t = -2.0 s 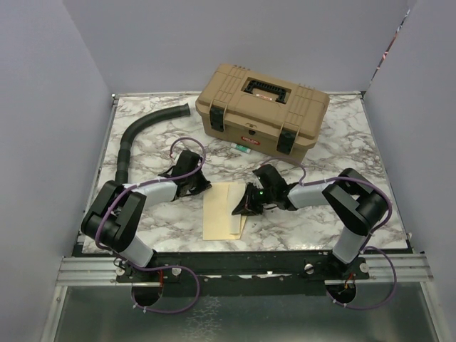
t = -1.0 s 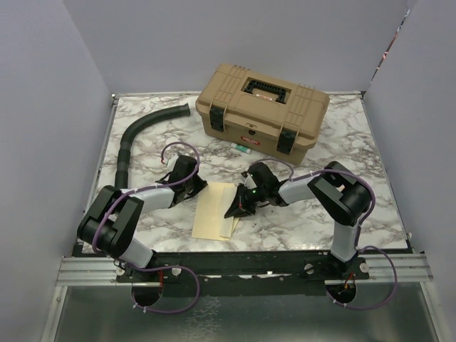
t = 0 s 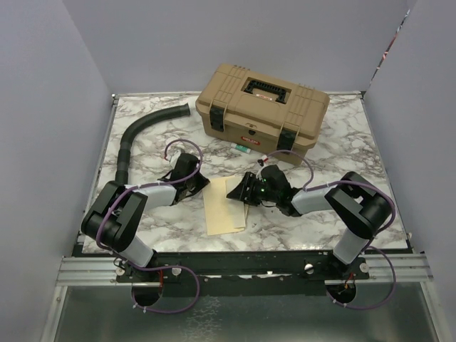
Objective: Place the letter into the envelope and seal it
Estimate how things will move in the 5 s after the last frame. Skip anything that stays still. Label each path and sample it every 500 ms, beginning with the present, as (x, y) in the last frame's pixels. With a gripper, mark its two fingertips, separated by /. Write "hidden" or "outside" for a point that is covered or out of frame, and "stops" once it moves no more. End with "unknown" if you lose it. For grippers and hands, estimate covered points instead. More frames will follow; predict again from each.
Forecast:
cream envelope: (225, 206) (224, 206) (219, 207) (221, 207) (217, 209) (216, 210) (217, 210) (218, 210) (220, 210) (225, 209) (229, 209)
white folded letter: (232, 204) (232, 204) (227, 204) (228, 207) (224, 209) (223, 210) (224, 210) (223, 211) (223, 210) (226, 209) (229, 208)
robot's left gripper: (208, 182)/(208, 182) (209, 182)/(209, 182) (208, 181)/(208, 181) (208, 182)/(208, 182) (208, 182)/(208, 182) (203, 184)/(210, 178) (190, 205)/(205, 198) (198, 208)/(204, 204) (200, 207)/(205, 204) (200, 207)/(205, 203) (203, 206)/(209, 203)
robot's right gripper: (228, 195)/(236, 198) (237, 199)/(237, 199) (230, 202)/(230, 202) (235, 205)/(235, 205) (228, 207)/(228, 207) (228, 208)/(228, 208) (228, 208)/(228, 208) (228, 209)/(228, 209) (223, 206)/(223, 206) (226, 202)/(233, 206) (228, 202)/(237, 204)

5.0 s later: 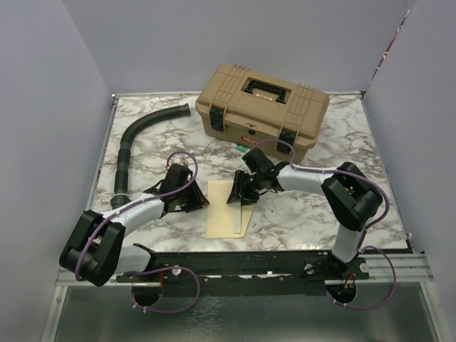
cream envelope: (229, 209) (237, 206) stops
white folded letter: (229, 208) (238, 204) (239, 203) (238, 203) (237, 203) hidden hidden hidden hidden hidden hidden
robot's left gripper: (203, 206)/(209, 203) (205, 203)/(211, 200) (205, 202)/(212, 199) (208, 203)/(214, 200) (214, 202)/(217, 200) (217, 201)/(219, 200) (211, 198)/(219, 194) (213, 190)/(219, 186) (215, 187)/(219, 185) (208, 182)/(216, 178) (191, 159)/(206, 152)
robot's right gripper: (228, 201)/(237, 204) (232, 197)/(247, 199) (237, 191)/(251, 191) (247, 199)/(254, 199) (243, 199)/(248, 200) (235, 200)/(240, 200) (235, 192)/(245, 193) (231, 185)/(241, 186) (228, 186)/(237, 187) (235, 170)/(245, 170) (248, 157)/(260, 151)

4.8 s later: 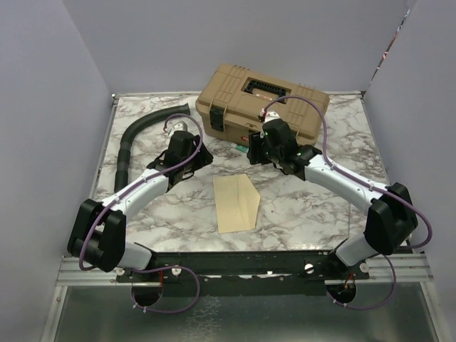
green and white glue stick: (241, 148) hidden hidden hidden hidden hidden hidden (237, 152) (223, 130) (214, 120) (210, 122)
robot's left gripper: (198, 162)/(211, 156) (186, 165)/(200, 157) (180, 167)/(194, 158) (178, 170)/(192, 161) (177, 171)/(192, 162) (177, 171)/(192, 162) (177, 171)/(191, 162) (174, 166)/(192, 156) (181, 139)/(196, 133) (200, 118)/(207, 118) (208, 117)/(210, 116)
robot's right gripper: (248, 155)/(261, 153) (243, 160)/(253, 152) (242, 153)/(251, 144) (240, 153)/(247, 144) (240, 150)/(246, 143) (241, 158)/(244, 153) (238, 158)/(241, 154) (241, 160)/(242, 160) (227, 136)/(228, 135) (217, 129)/(218, 129) (213, 133)/(213, 133)

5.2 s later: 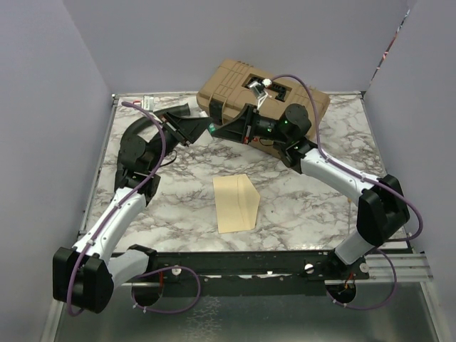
green and white glue stick: (208, 123) (207, 126) (209, 131) (213, 134) (213, 136) (213, 136) (214, 139) (215, 142) (214, 158) (211, 152) (209, 142)
robot's left gripper: (209, 118)/(211, 117) (211, 122)/(211, 122) (214, 128)/(214, 129) (218, 132)/(219, 133) (216, 134)/(219, 136) (216, 139)/(218, 141) (217, 142)/(218, 143) (218, 146)/(219, 147) (218, 161)/(220, 163) (213, 149)/(215, 151) (212, 144)/(214, 145)
robot's right gripper: (212, 133)/(212, 133) (211, 135)/(211, 133) (212, 106)/(221, 101) (210, 129)/(220, 125) (211, 130)/(213, 129) (211, 130)/(213, 130) (211, 134)/(215, 133) (218, 134)/(219, 133) (251, 98)/(252, 98) (260, 152)/(262, 152) (282, 182)/(284, 182)

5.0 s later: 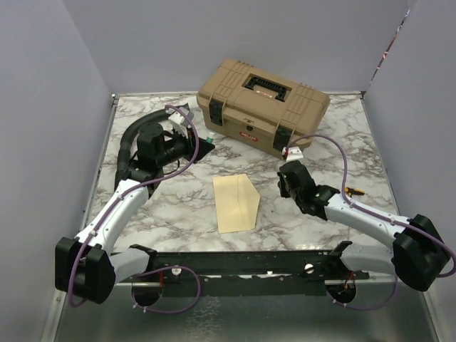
green and white glue stick: (209, 142) (210, 141) (210, 139) (211, 134) (208, 120) (208, 116) (211, 114) (210, 106) (196, 96) (199, 99) (199, 99)
robot's left gripper: (212, 143)/(214, 145) (213, 143)/(215, 144) (214, 142)/(215, 143) (215, 135)/(217, 136) (212, 119)/(213, 119) (211, 113)/(212, 113) (217, 114)/(217, 114) (215, 103)/(215, 104) (200, 93)/(200, 93) (202, 96)/(202, 95) (202, 96)/(202, 96)
robot's right gripper: (282, 182)/(284, 182) (283, 184)/(285, 184) (277, 182)/(290, 182) (255, 156)/(270, 153) (215, 136)/(224, 129) (206, 130)/(209, 128) (214, 130)/(214, 130) (226, 115)/(219, 118) (243, 115)/(252, 92) (208, 122)/(216, 104) (206, 107)/(212, 98)

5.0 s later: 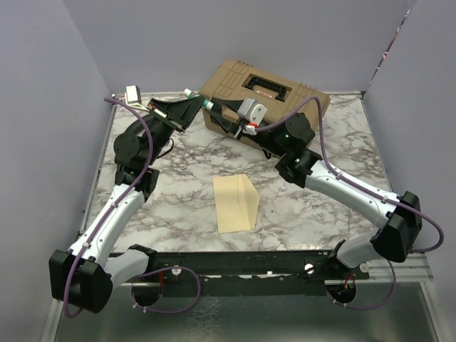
robot's left gripper: (202, 96)/(202, 96) (200, 96)/(200, 95) (201, 99)/(202, 100) (198, 99)/(198, 99) (196, 97)/(196, 97) (196, 97)/(196, 97) (196, 97)/(196, 97) (197, 97)/(197, 97) (192, 95)/(193, 96) (199, 99)/(199, 100) (195, 94)/(195, 95)
robot's right gripper: (206, 107)/(212, 98) (204, 103)/(205, 102) (205, 112)/(205, 112) (215, 118)/(221, 99) (199, 119)/(209, 101) (199, 112)/(208, 99) (199, 112)/(206, 101) (198, 111)/(202, 104) (197, 107)/(199, 105) (204, 112)/(204, 113) (218, 114)/(218, 106)

